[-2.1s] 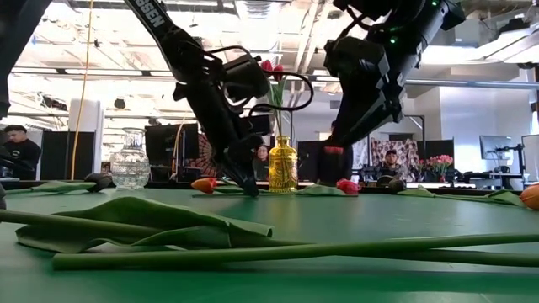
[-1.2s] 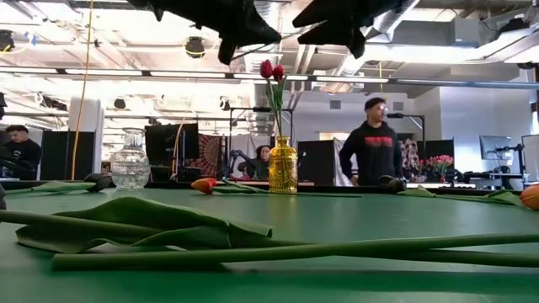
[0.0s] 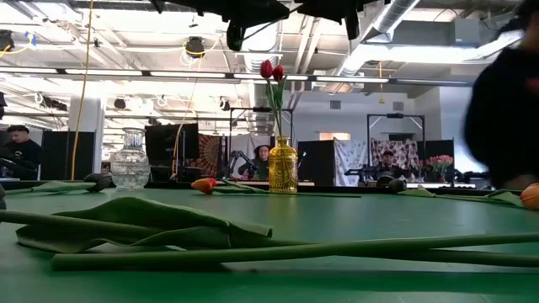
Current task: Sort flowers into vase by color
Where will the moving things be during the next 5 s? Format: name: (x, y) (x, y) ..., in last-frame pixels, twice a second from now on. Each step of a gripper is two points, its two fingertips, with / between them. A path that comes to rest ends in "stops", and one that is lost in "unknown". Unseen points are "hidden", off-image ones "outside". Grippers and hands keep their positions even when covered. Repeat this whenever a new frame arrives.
red tulip: (301, 5) (307, 9) (322, 31) (319, 57) (312, 62) (311, 65) (308, 71) (302, 83) (301, 91) (299, 99) (298, 102)
robot's left gripper: (286, 12)/(286, 12) (284, 22)/(285, 17) (263, 65)/(270, 54) (238, 67)/(246, 59) (221, 65)/(229, 59) (220, 67)/(228, 61) (220, 67)/(228, 61) (219, 67)/(228, 61) (220, 67)/(228, 61) (221, 68)/(229, 62) (227, 68)/(232, 60)
robot's right gripper: outside/(297, 9) outside (317, 46)/(317, 46) (312, 62)/(312, 62) (301, 74)/(301, 74) (301, 73)/(301, 74) (295, 84)/(296, 84) (294, 92)/(296, 93) (293, 79)/(300, 84) (311, 95)/(319, 101) (348, 68)/(356, 79)

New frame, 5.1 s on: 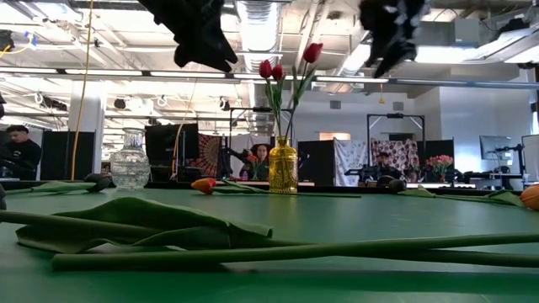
orange tulip: (504, 198) (504, 198) (504, 198) (504, 198) (505, 197) (477, 167) (406, 77) (323, 20) (274, 9) (270, 8) (263, 6)
robot's left gripper: (229, 70)/(234, 62) (237, 72)/(242, 64) (244, 69)/(250, 60) (244, 70)/(249, 60) (243, 71)/(249, 60) (243, 70)/(248, 61) (246, 66)/(250, 56) (270, 5)/outside outside outside outside
robot's right gripper: (368, 68)/(376, 80) (458, 123)/(465, 128) (520, 164)/(478, 166) (506, 193)/(467, 194) (504, 202)/(477, 204) (484, 179)/(482, 180) (408, 97)/(406, 98) outside outside outside outside

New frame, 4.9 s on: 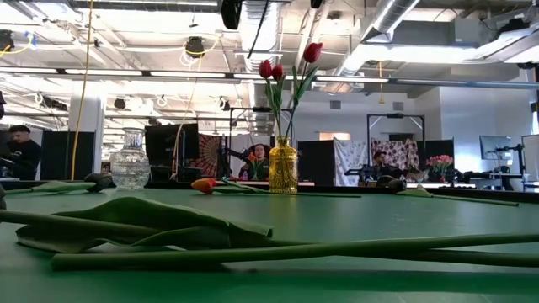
orange tulip: (266, 7) (253, 5) (210, 14) (173, 40) (152, 64) (152, 80) (152, 97) (152, 109) stops
robot's left gripper: outside outside (215, 23)/(215, 23) (167, 60)/(167, 60) (153, 70)/(153, 70) (153, 93)/(153, 93) (151, 102)/(151, 102) (145, 105)/(151, 103) (140, 82)/(147, 78) (151, 92)/(153, 82) (177, 91)/(172, 78)
robot's right gripper: outside outside outside/(290, 3) outside/(290, 3) outside/(290, 3) outside/(290, 3) outside/(290, 4) outside/(290, 5) outside/(292, 10) outside/(301, 25) outside/(366, 24)

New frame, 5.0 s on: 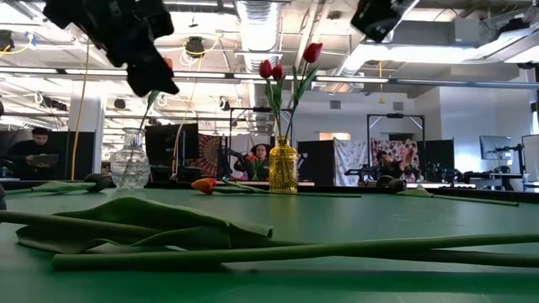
orange tulip: (337, 249) (337, 249) (337, 249) (337, 249) (337, 250) hidden hidden (328, 66) (271, 35) (269, 31) (267, 28)
robot's left gripper: (177, 91)/(172, 78) (209, 94)/(204, 84) (213, 91)/(207, 80) (209, 85)/(200, 72) (211, 87)/(207, 72) (206, 82)/(200, 64) (219, 46)/(214, 20) (218, 38)/(219, 8) (204, 24)/outside (208, 28)/outside (205, 14)/outside
robot's right gripper: outside/(366, 24) outside outside outside outside outside (430, 90)/(424, 93) (331, 78)/(327, 78) (270, 41)/(268, 38) (261, 34)/(260, 30) (259, 31)/(257, 28)

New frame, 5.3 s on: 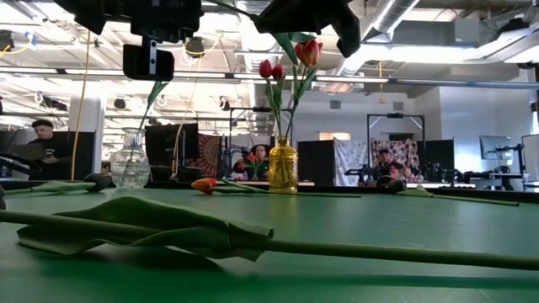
orange tulip: (266, 25) (266, 24) (261, 7) (216, 7) (171, 8) (134, 13) (132, 38) (135, 62) (139, 85) (143, 104) (143, 114)
robot's left gripper: (199, 8)/outside (199, 0)/outside (208, 5)/(208, 5) outside outside (143, 12)/(143, 12) (135, 69)/(135, 69) (135, 83)/(135, 83) (144, 98)/(144, 98) (141, 107)/(144, 106) (142, 106)/(149, 103)
robot's right gripper: (259, 29)/(257, 26) (259, 29)/(257, 26) (250, 7)/(248, 0) outside outside outside outside outside outside outside (245, 8)/(256, 31)

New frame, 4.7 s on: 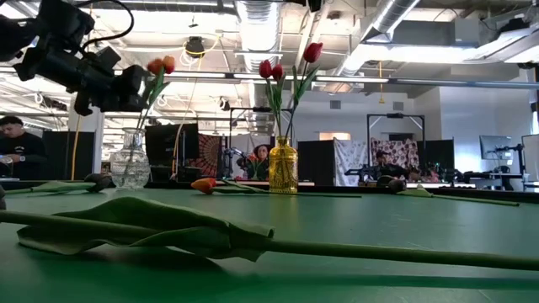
orange tulip: (261, 190) (261, 190) (261, 190) (262, 190) (265, 190) (269, 190) (248, 129) (237, 46) (231, 12) stops
robot's left gripper: (143, 109)/(149, 107) (146, 105)/(152, 99) (155, 102)/(160, 93) (159, 101)/(166, 91) (172, 102)/(178, 91) (178, 98)/(184, 87) (185, 85)/(188, 73) (196, 49)/(198, 34) (200, 24)/(201, 9) (229, 13)/outside (229, 12)/outside
robot's right gripper: outside (266, 64)/(279, 79) (284, 144)/(295, 147) (292, 188)/(297, 186) (294, 199)/(297, 198) (292, 191)/(293, 191) (269, 132)/(269, 132) (244, 47)/(244, 48) (235, 15)/(235, 16) (234, 12)/(234, 13) (233, 11)/(233, 11)

